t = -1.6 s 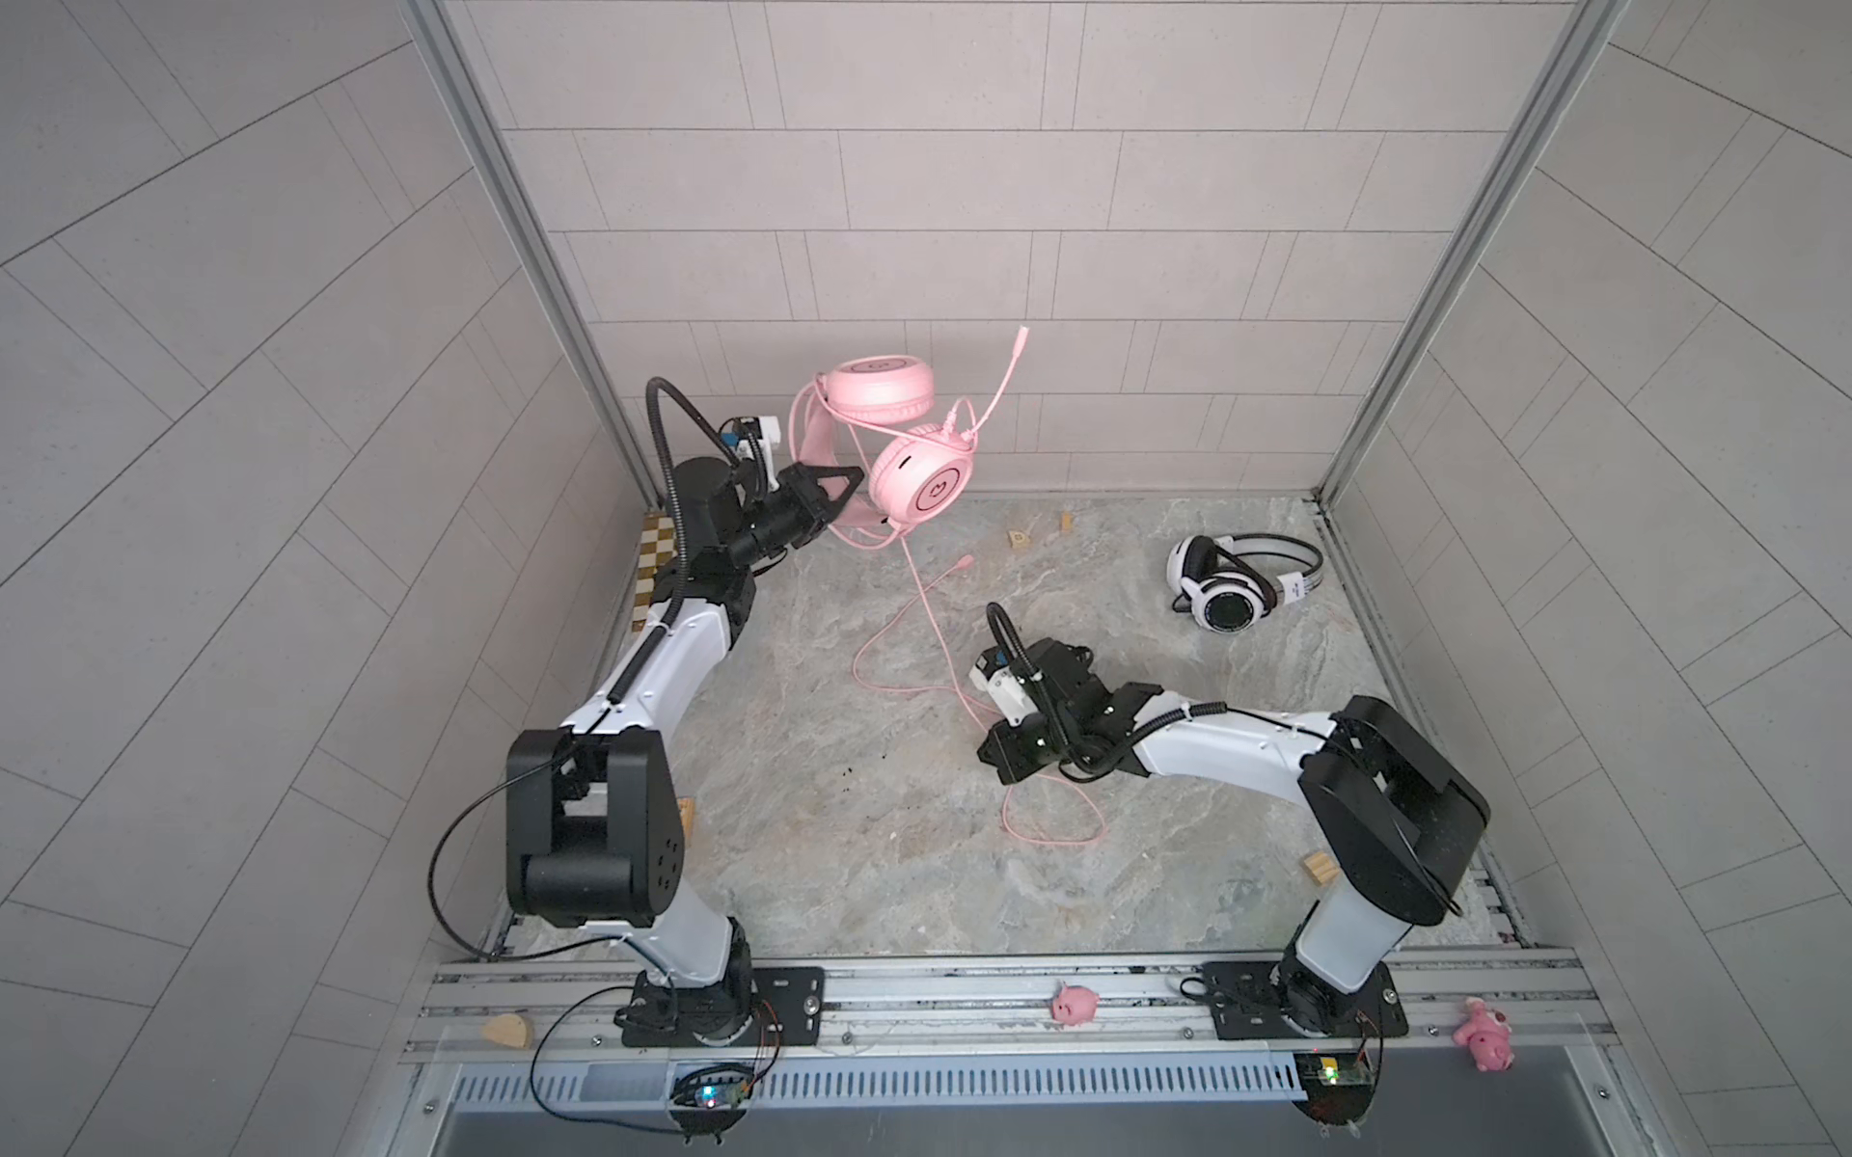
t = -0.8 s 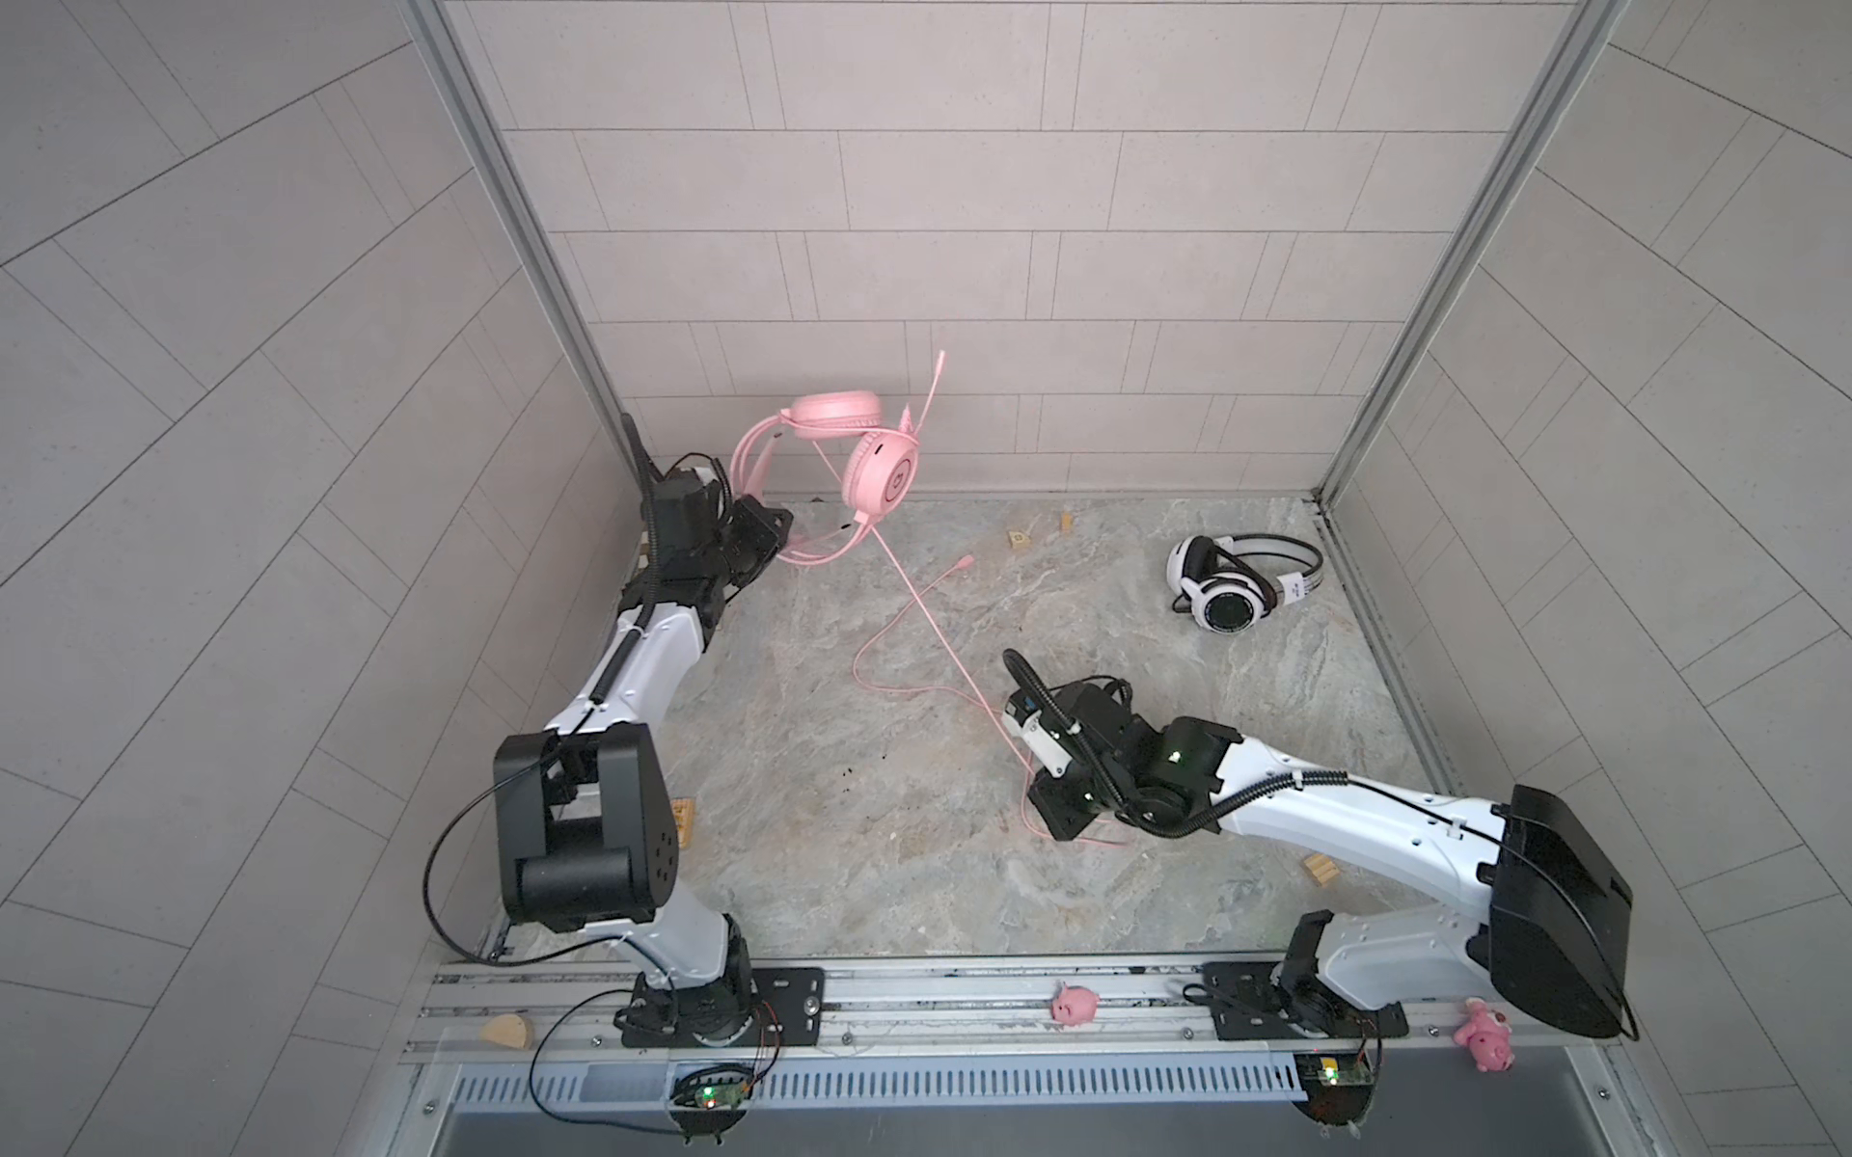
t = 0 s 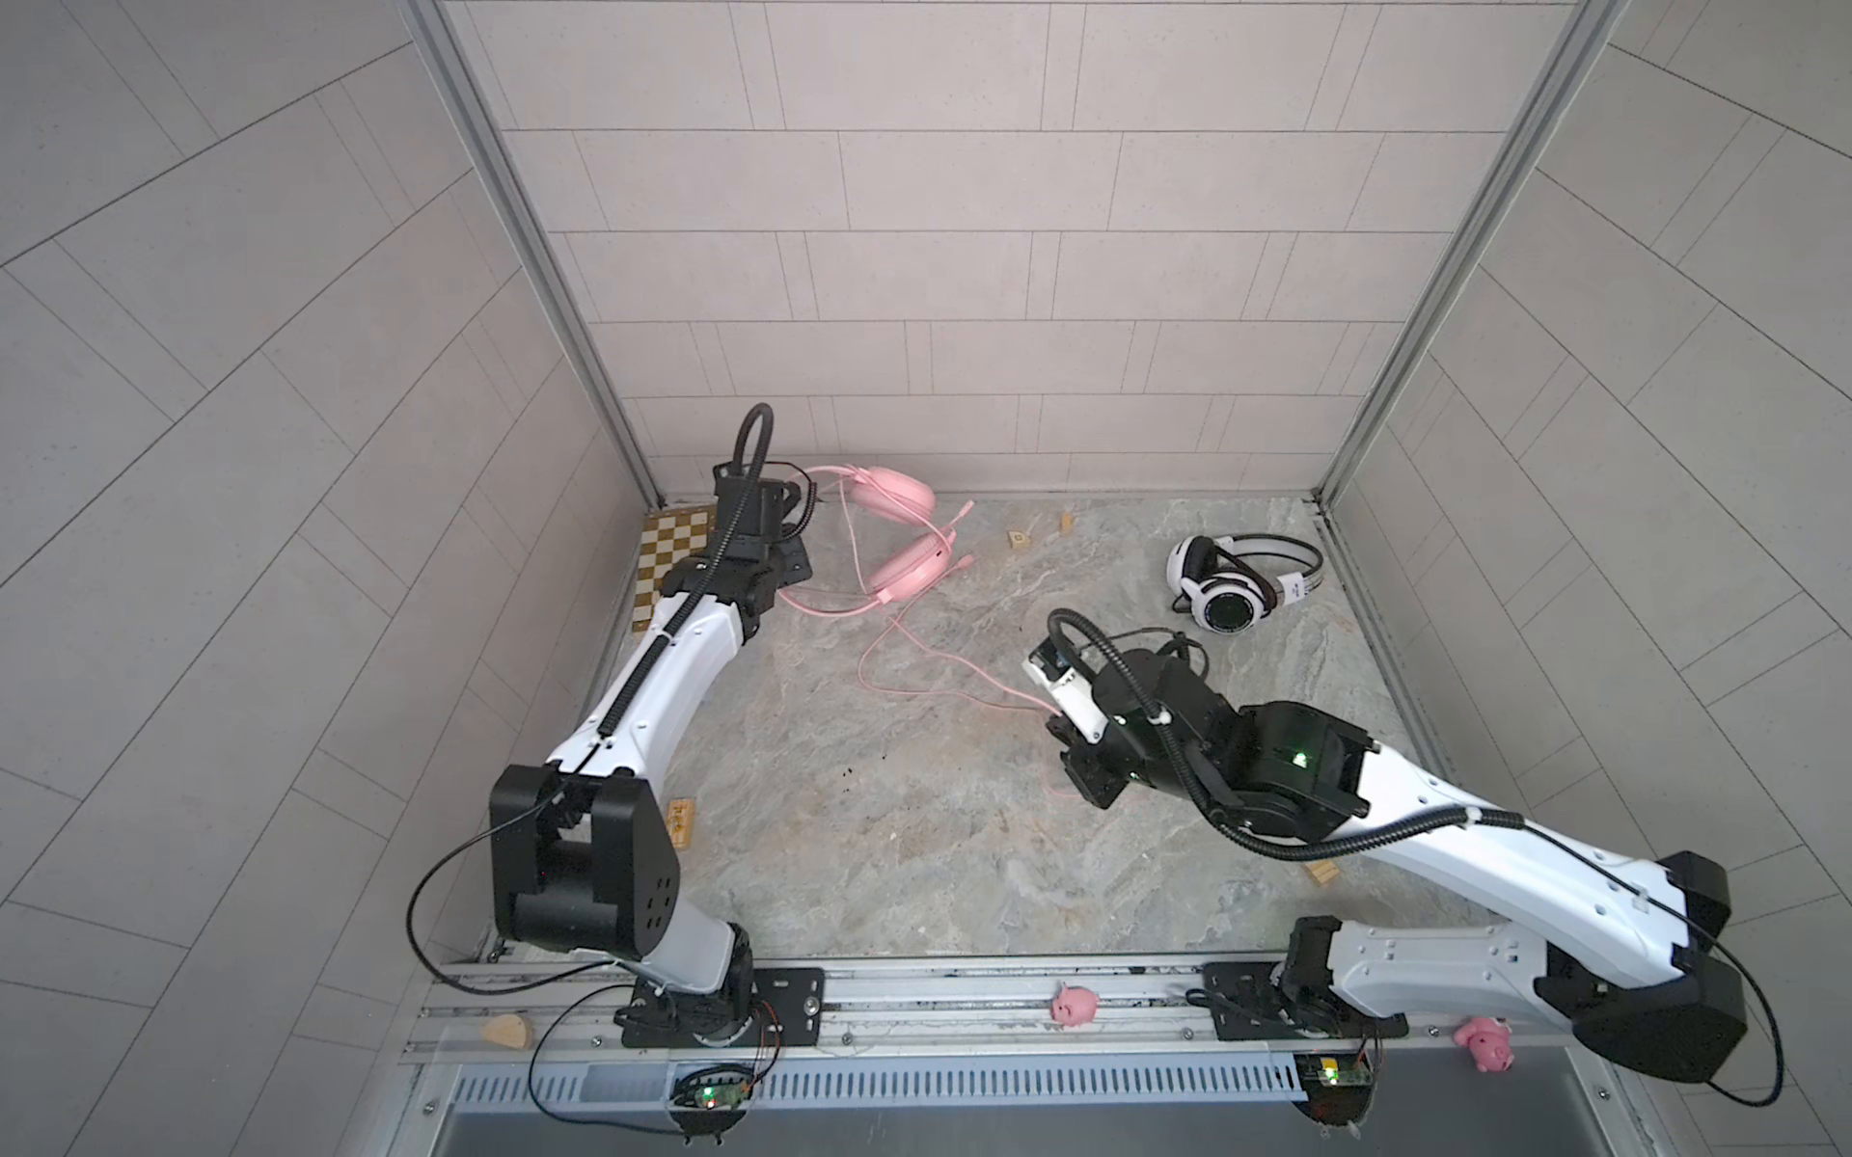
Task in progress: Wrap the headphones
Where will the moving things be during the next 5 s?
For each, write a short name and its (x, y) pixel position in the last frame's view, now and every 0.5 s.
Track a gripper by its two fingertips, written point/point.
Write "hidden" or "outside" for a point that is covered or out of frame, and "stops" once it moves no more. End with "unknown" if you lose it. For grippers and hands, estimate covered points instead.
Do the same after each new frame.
pink headphones: (877, 538) (935, 583) (987, 622) (1009, 631) (1010, 627) (1033, 662) (1055, 704) (1050, 682) (1042, 650) (1029, 606) (1016, 561)
left gripper: (802, 564)/(802, 573) (864, 574)/(863, 582) (920, 583)/(916, 592) (938, 588)/(932, 597) (933, 585)/(927, 594) (964, 607)/(958, 616) (1006, 623)/(1003, 632) (999, 613)/(998, 622) (991, 592)/(991, 601) (980, 553)/(980, 564) (969, 515)/(969, 526)
right gripper: (1062, 752)/(1068, 758) (1112, 668)/(1118, 674) (1161, 598)/(1167, 603) (1200, 581)/(1206, 587) (1204, 572)/(1210, 578) (1181, 521)/(1186, 526) (1132, 498)/(1135, 507) (1121, 547)/(1122, 555) (1108, 579)/(1108, 588) (1092, 589)/(1094, 598) (1077, 599)/(1079, 607)

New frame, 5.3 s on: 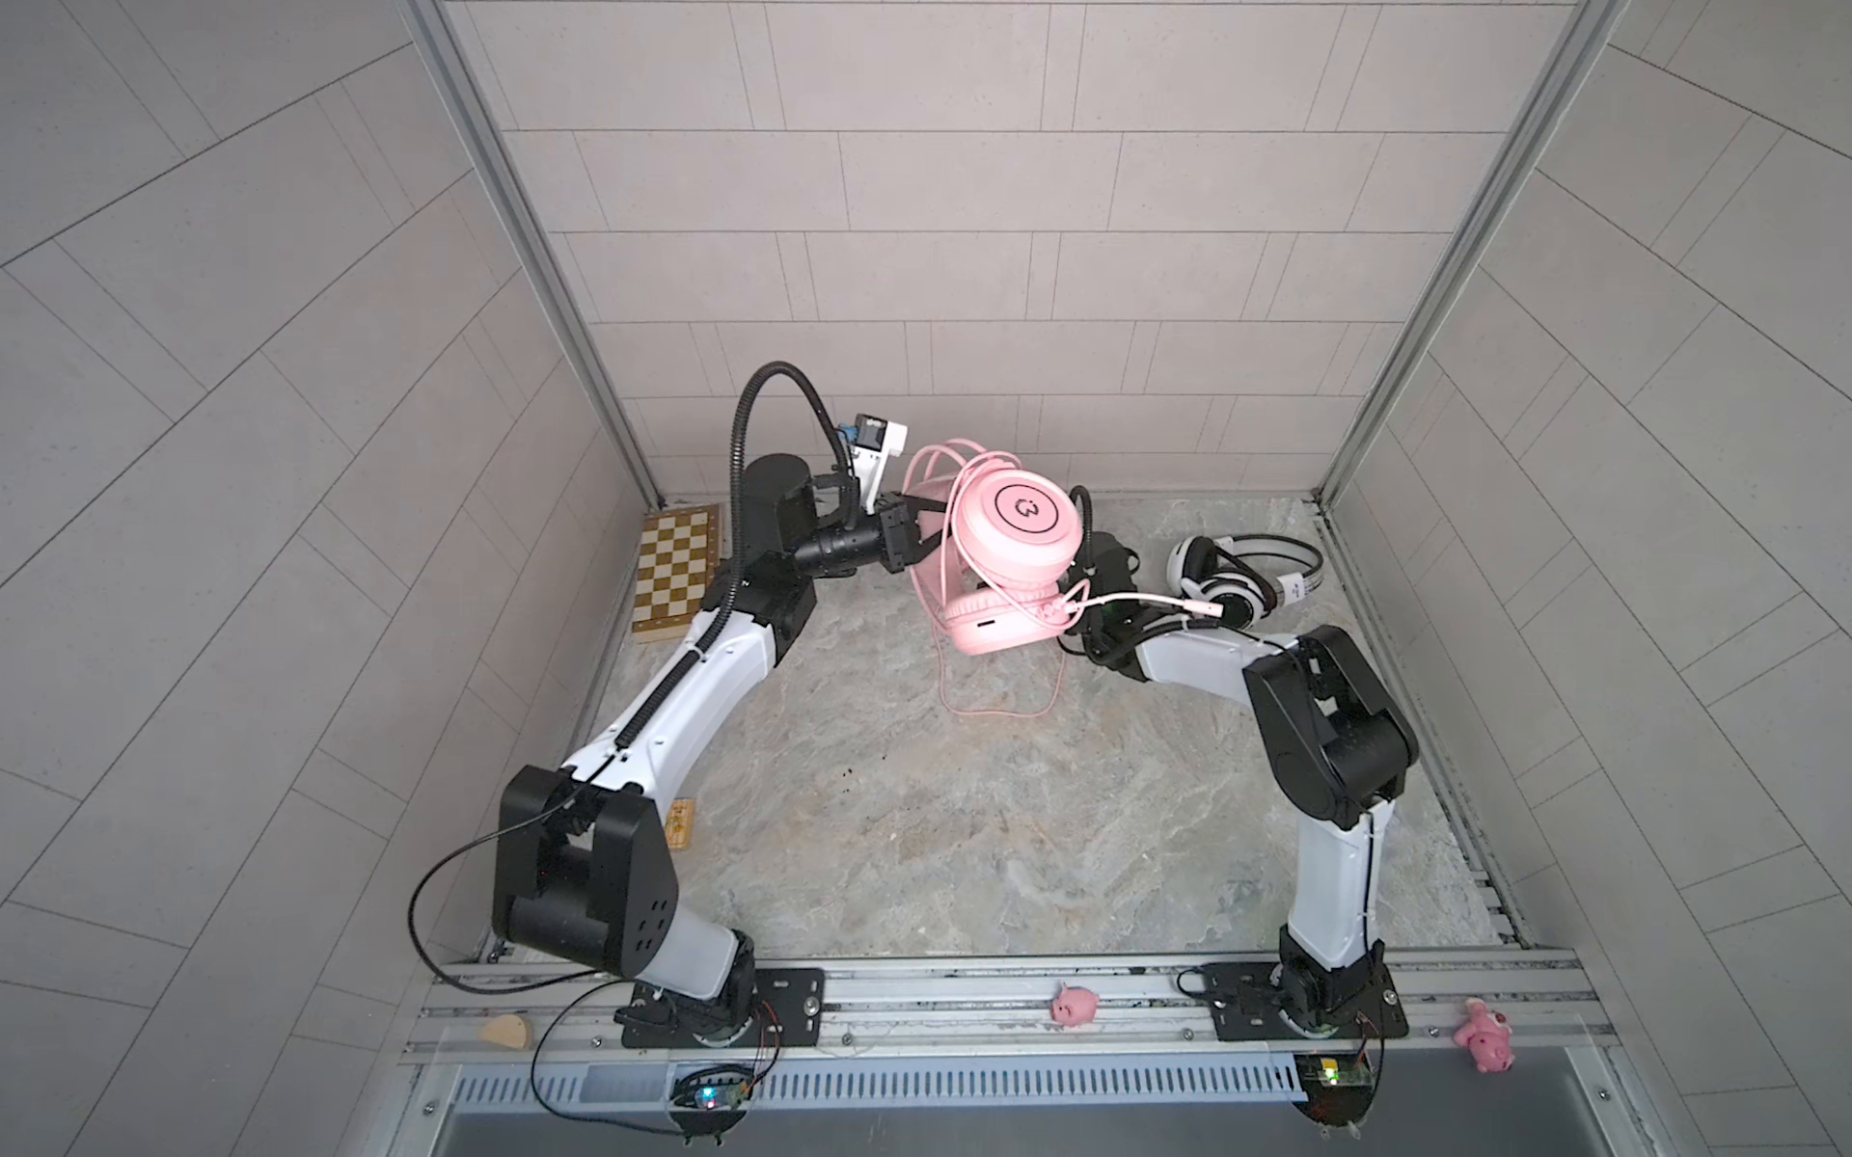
pink headphones: (1001, 550) (961, 518) (917, 471) (890, 478) (887, 494) (898, 512) (910, 531) (949, 568) (1007, 619) (1017, 665) (1022, 656)
left gripper: (952, 503)/(952, 515) (909, 486)/(909, 498) (871, 480)/(871, 489) (829, 504)/(831, 513) (819, 523)/(821, 532) (829, 536)/(830, 545) (838, 550)/(839, 559) (882, 569)/(880, 578) (949, 593)/(943, 602) (949, 615)/(943, 623) (956, 599)/(952, 608)
right gripper: (1042, 593)/(1045, 602) (975, 613)/(978, 622) (937, 691)/(940, 700) (953, 740)/(955, 749) (975, 729)/(978, 738) (990, 695)/(993, 704) (1004, 661)/(1007, 670) (1032, 642)/(1035, 651) (1068, 633)/(1071, 642) (1147, 573)/(1150, 582) (1165, 596)/(1168, 604)

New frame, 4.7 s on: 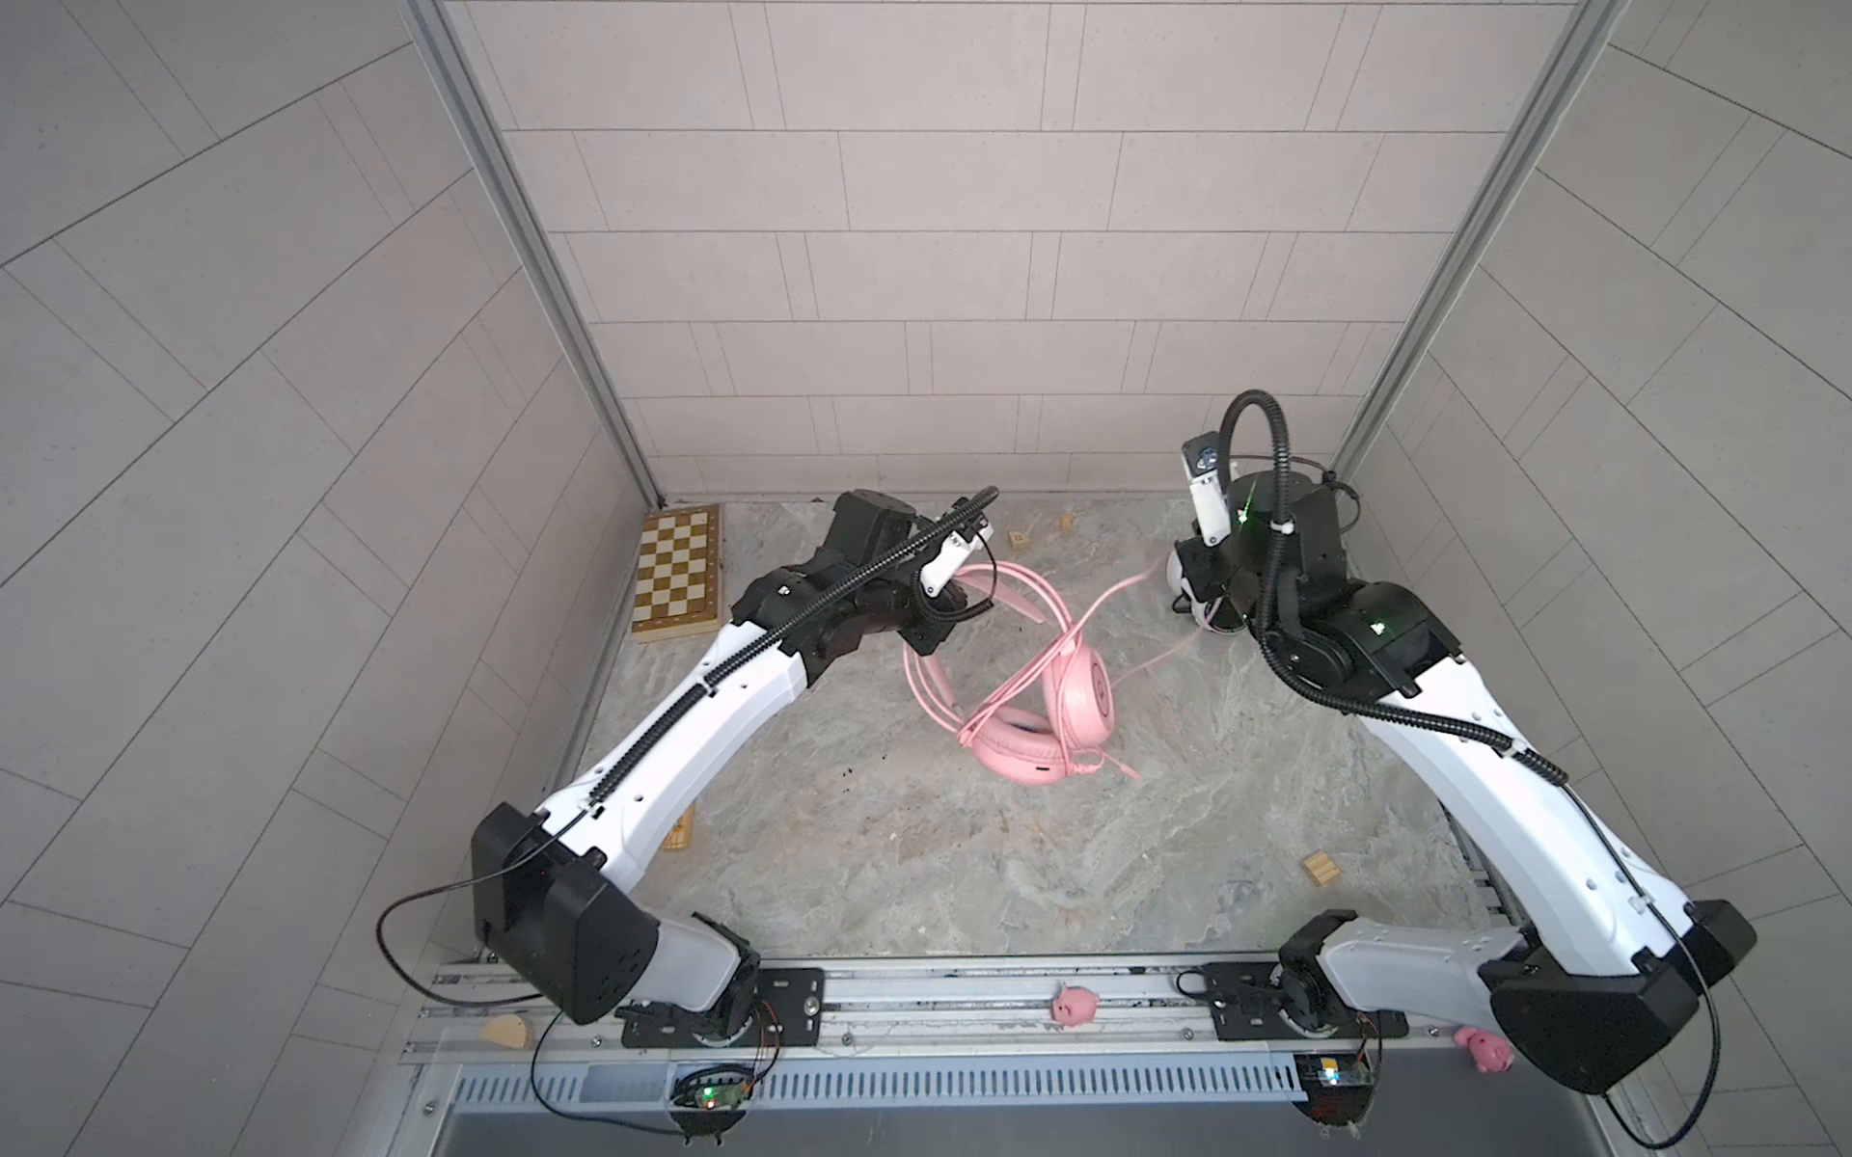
pink headphones: (1022, 683) (1022, 643) (1022, 603) (1017, 569) (1011, 555) (1007, 552) (1001, 541) (980, 525) (954, 515) (936, 536) (945, 556)
left gripper: (952, 619)/(946, 628) (958, 590)/(954, 598) (964, 560)/(963, 569) (967, 541)/(967, 549) (963, 540)/(963, 548) (958, 541)/(958, 550) (954, 532)/(954, 541) (927, 521)/(927, 529) (889, 517)/(889, 526) (858, 547)/(858, 556) (869, 570)/(869, 579)
right gripper: (1178, 550)/(1181, 558) (1159, 619)/(1162, 627) (1140, 688)/(1143, 697) (1090, 728)/(1093, 737) (1038, 698)/(1041, 706) (1022, 647)/(1025, 656) (1017, 636)/(1020, 645) (997, 697)/(1000, 706) (978, 753)/(981, 761) (970, 795)/(973, 804) (987, 740)/(990, 749)

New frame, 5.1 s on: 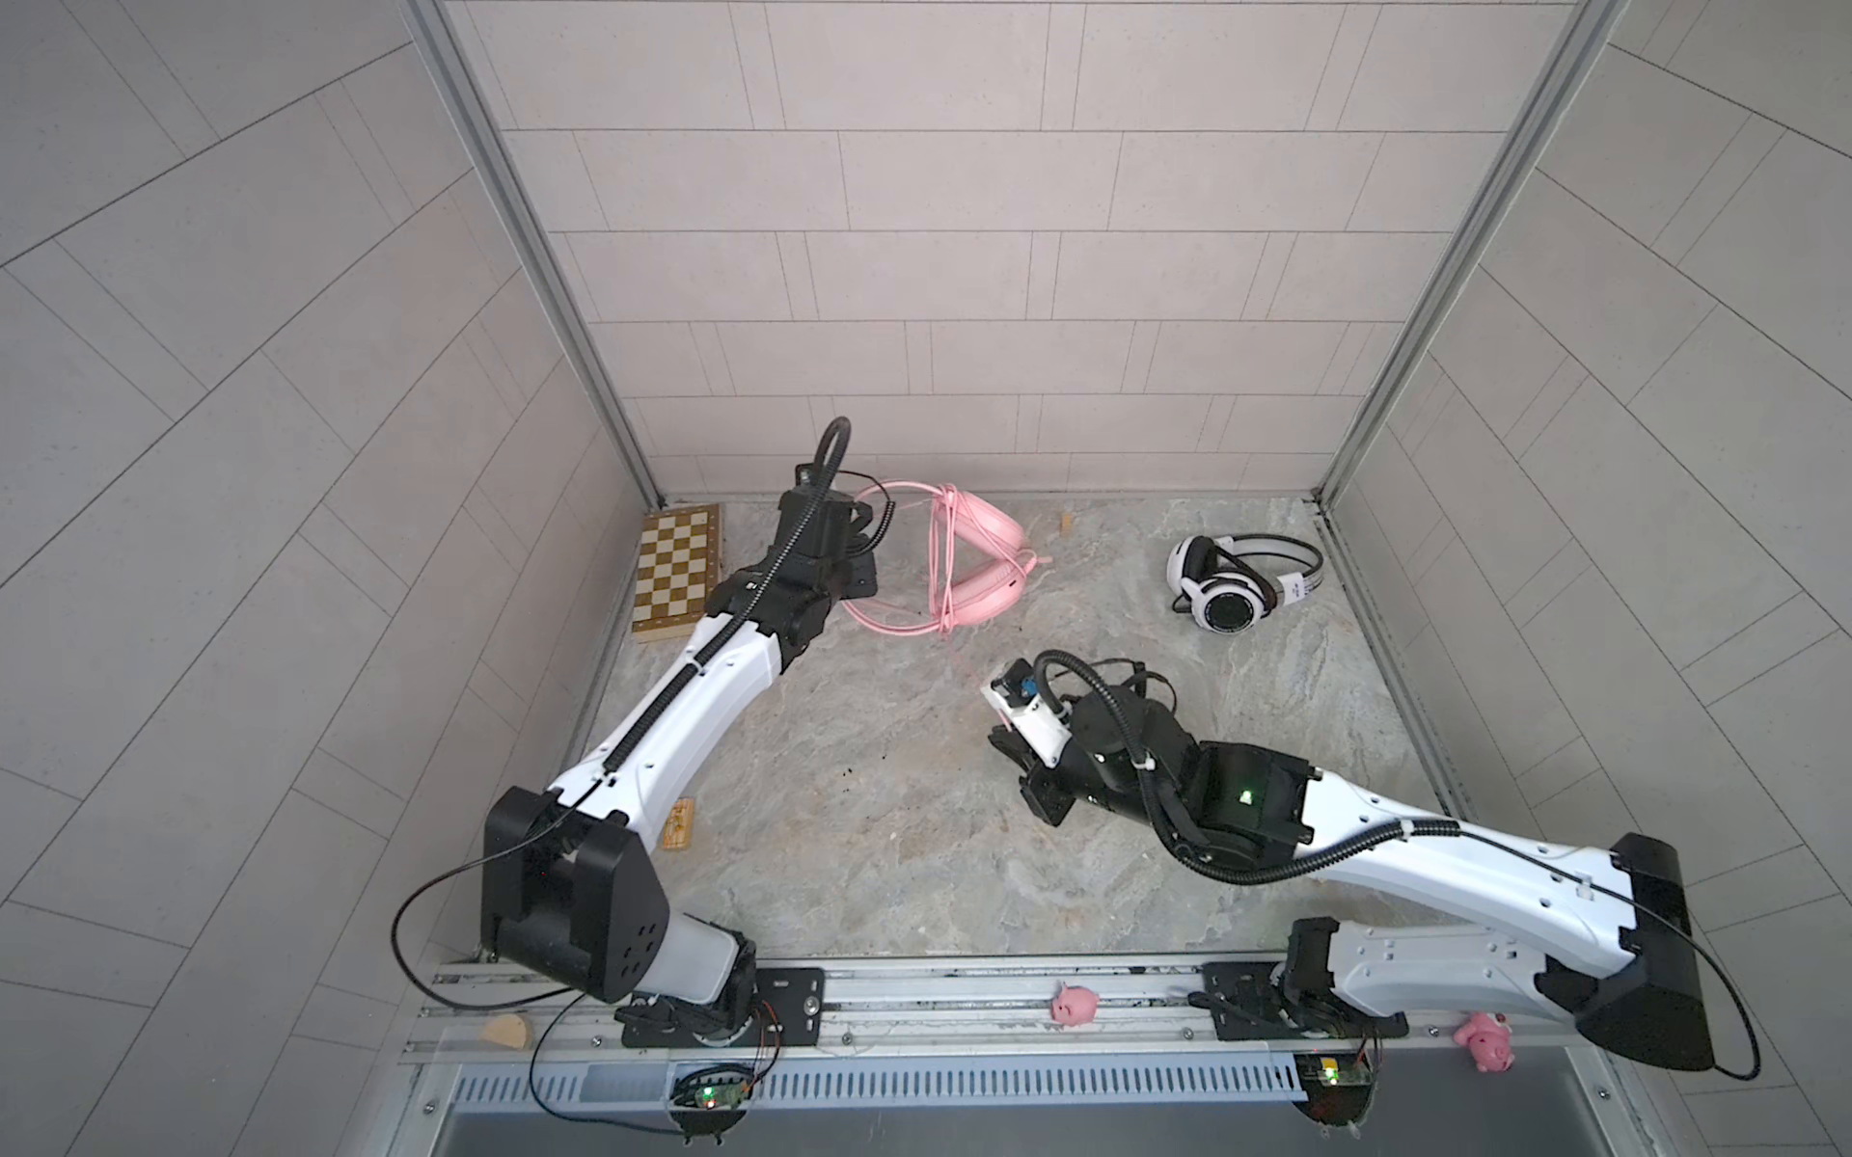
pink headphones: (946, 558) (995, 615) (1030, 677) (1040, 695) (1040, 683) (1041, 677) stops
left gripper: (871, 573)/(871, 581) (926, 595)/(922, 604) (964, 622)/(958, 631) (981, 622)/(976, 631) (984, 612)/(980, 621) (986, 606)/(983, 614) stops
right gripper: (990, 732)/(992, 740) (1059, 681)/(1062, 690) (1114, 610)/(1117, 619) (1127, 608)/(1130, 616) (1113, 665)/(1116, 673) (1064, 690)/(1067, 698) (1033, 692)/(1035, 701) (1030, 687)/(1033, 695) (1021, 681)/(1023, 691) (1031, 670)/(1034, 680) (1097, 649)/(1098, 658)

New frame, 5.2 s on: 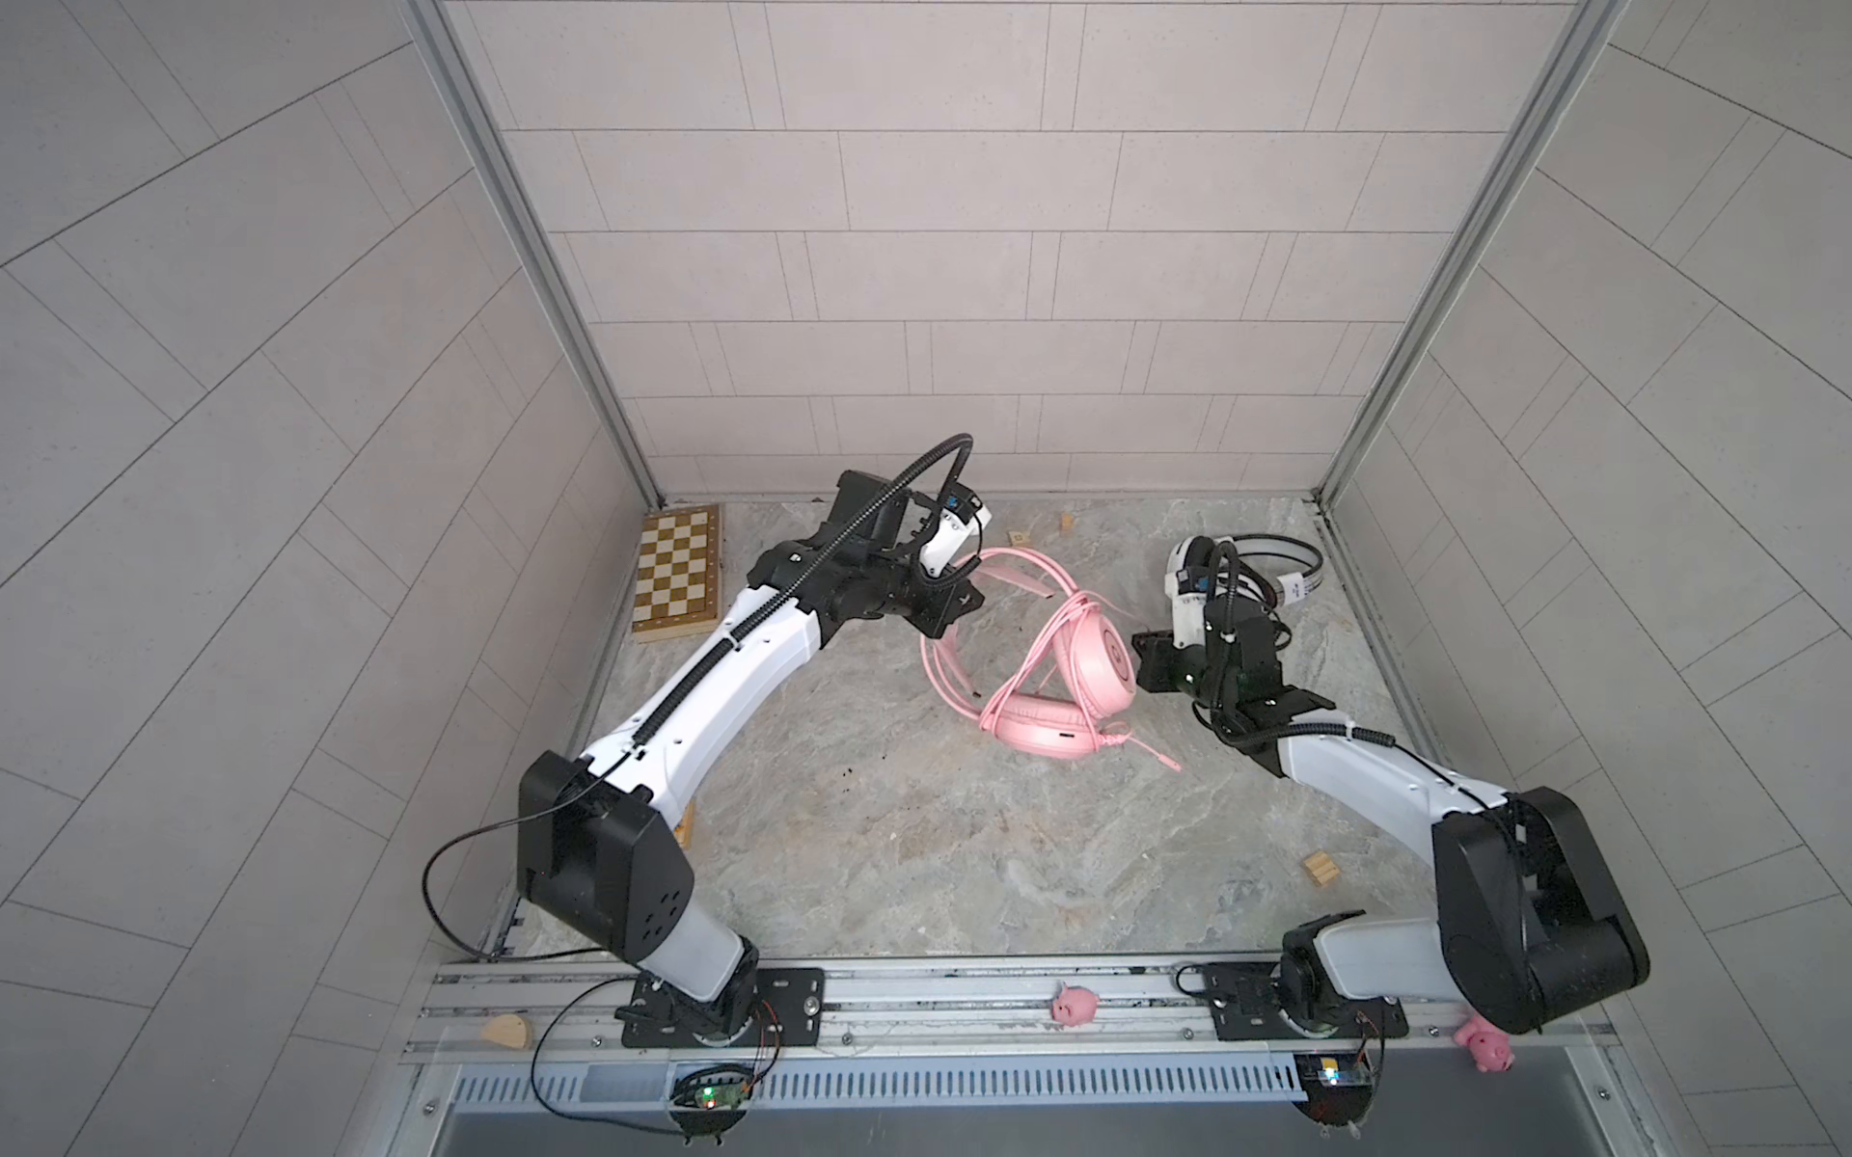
pink headphones: (1042, 662) (1047, 642) (1022, 594) (994, 545) (984, 538) (987, 538) (990, 534) (990, 522) stops
left gripper: (984, 596)/(981, 605) (990, 590)/(987, 599) (961, 566)/(959, 575) (928, 541)/(927, 550) (913, 540)/(913, 549) (914, 545)/(914, 553) (915, 545)/(915, 553) (915, 538)/(916, 546) stops
right gripper: (1131, 639)/(1131, 648) (1082, 703)/(1085, 711) (1039, 691)/(1041, 700) (1006, 650)/(1006, 659) (985, 631)/(985, 640) (980, 614)/(978, 622) (985, 596)/(982, 605) (987, 576)/(984, 582) (992, 565)/(986, 570) stops

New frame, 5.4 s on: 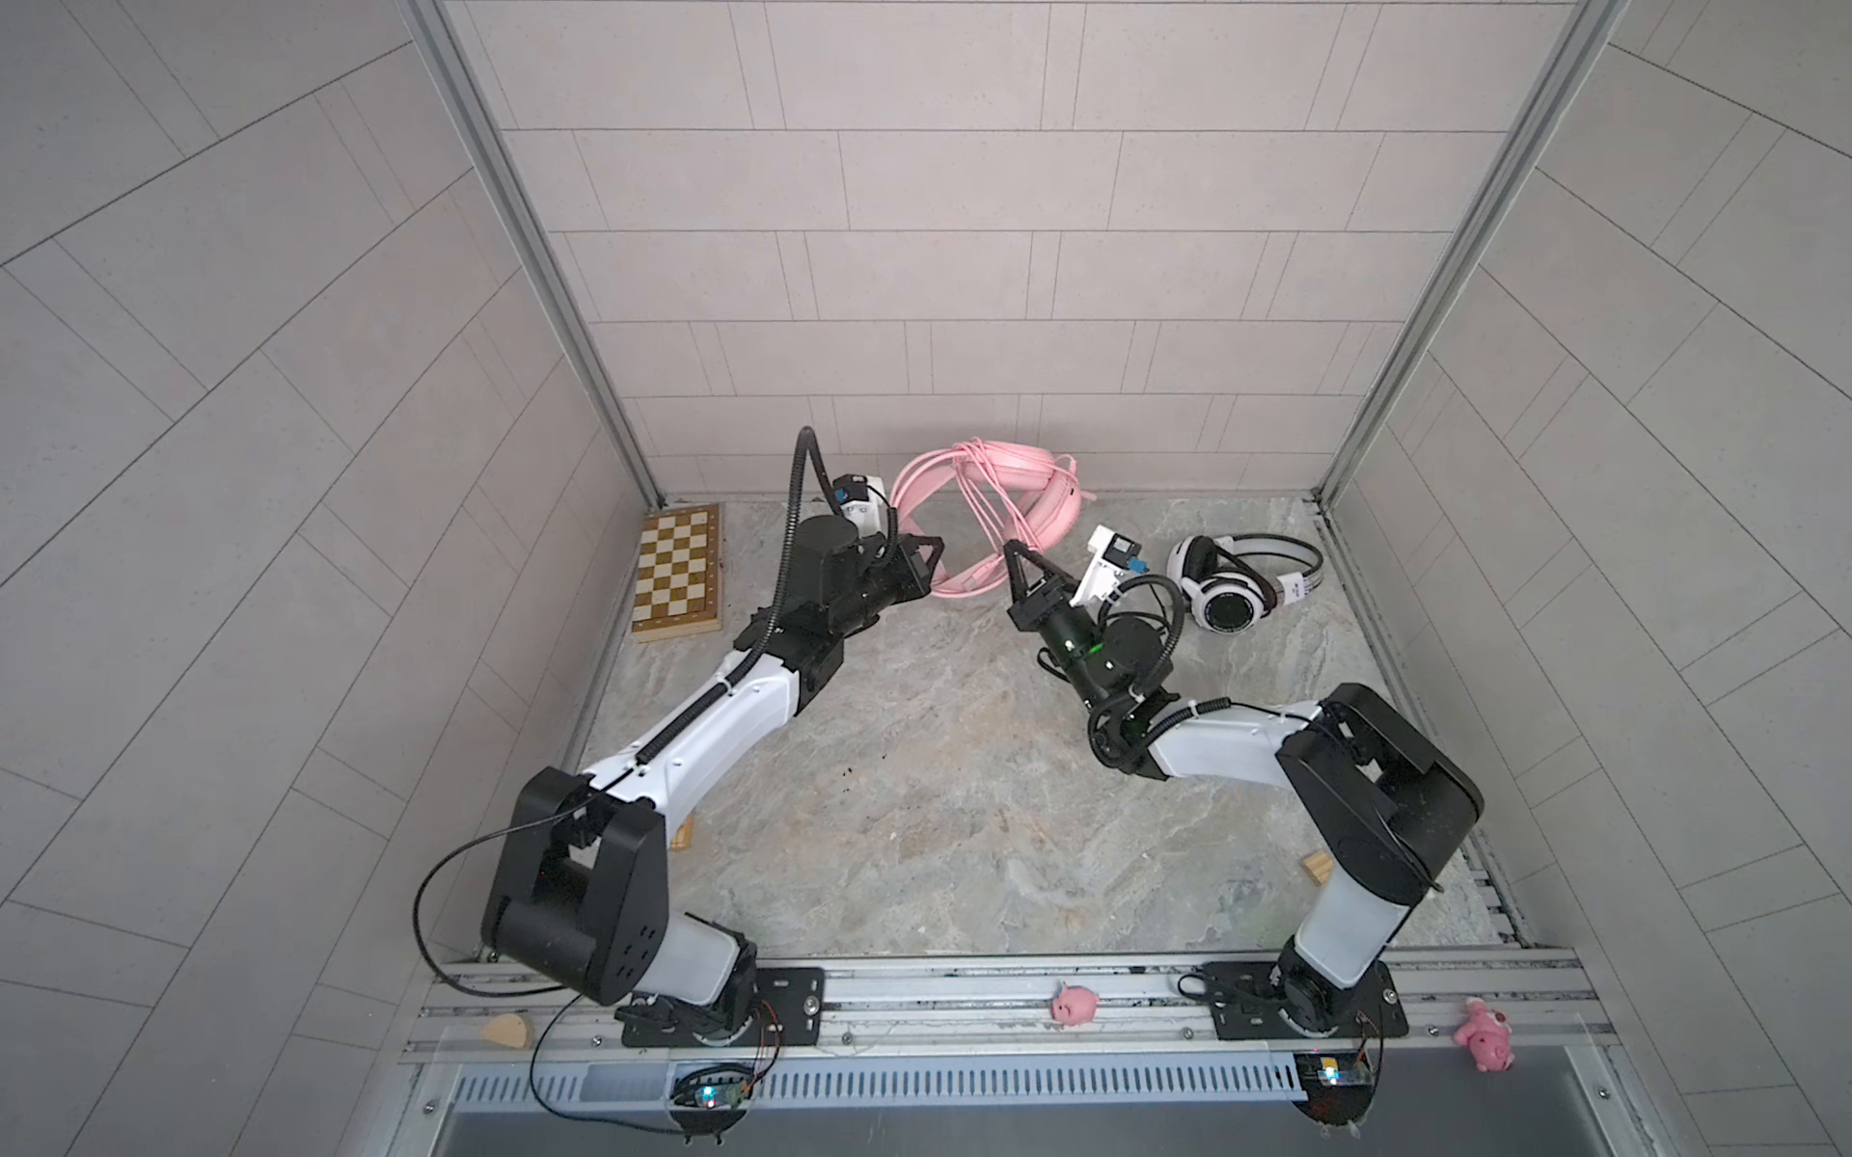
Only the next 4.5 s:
pink headphones: (992, 515) (994, 529) (995, 547) (989, 572) (974, 579) (965, 581) (938, 570) (897, 574) (885, 585) (881, 597)
left gripper: (940, 538)/(943, 547) (942, 552)/(943, 561) (945, 567)/(945, 576) (947, 579)/(947, 588) (936, 582)/(936, 590) (930, 584)/(930, 593) (899, 575)/(899, 584) (857, 587)/(857, 595) (830, 592)/(841, 604) (806, 595)/(831, 610)
right gripper: (1010, 538)/(1004, 544) (1012, 552)/(1006, 558) (1012, 572)/(1006, 577) (1006, 604)/(1001, 610) (989, 616)/(985, 623) (985, 628)/(977, 641) (995, 656)/(987, 668) (1049, 683)/(1041, 695) (1133, 671)/(1123, 691) (1223, 646)/(1210, 679)

